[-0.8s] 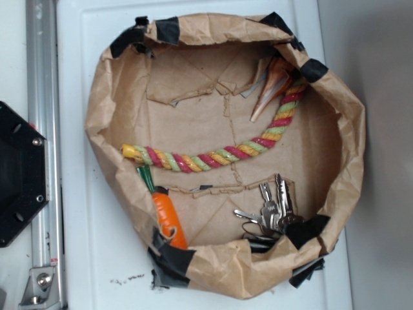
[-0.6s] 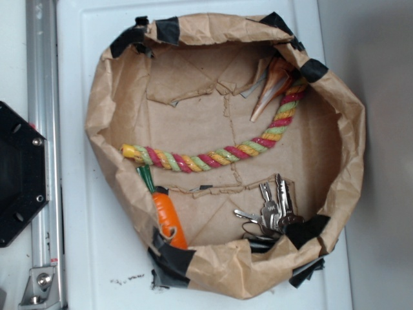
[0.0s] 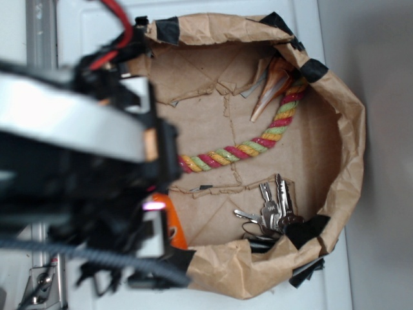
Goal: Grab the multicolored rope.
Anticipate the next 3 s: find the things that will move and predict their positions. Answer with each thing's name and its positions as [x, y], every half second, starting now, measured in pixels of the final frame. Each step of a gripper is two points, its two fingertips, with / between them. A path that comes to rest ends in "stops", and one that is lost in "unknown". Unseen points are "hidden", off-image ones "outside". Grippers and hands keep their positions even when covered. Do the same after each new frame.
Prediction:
multicolored rope: [229, 150] [229, 150] [229, 150] [229, 150] [230, 151] [231, 144] [285, 127]
robot gripper: [138, 96]/[154, 232] [219, 75]/[257, 188] [240, 92]/[269, 188] [257, 107]/[277, 181] [266, 122]/[277, 163] [271, 122]/[277, 144] [302, 110]/[308, 133]

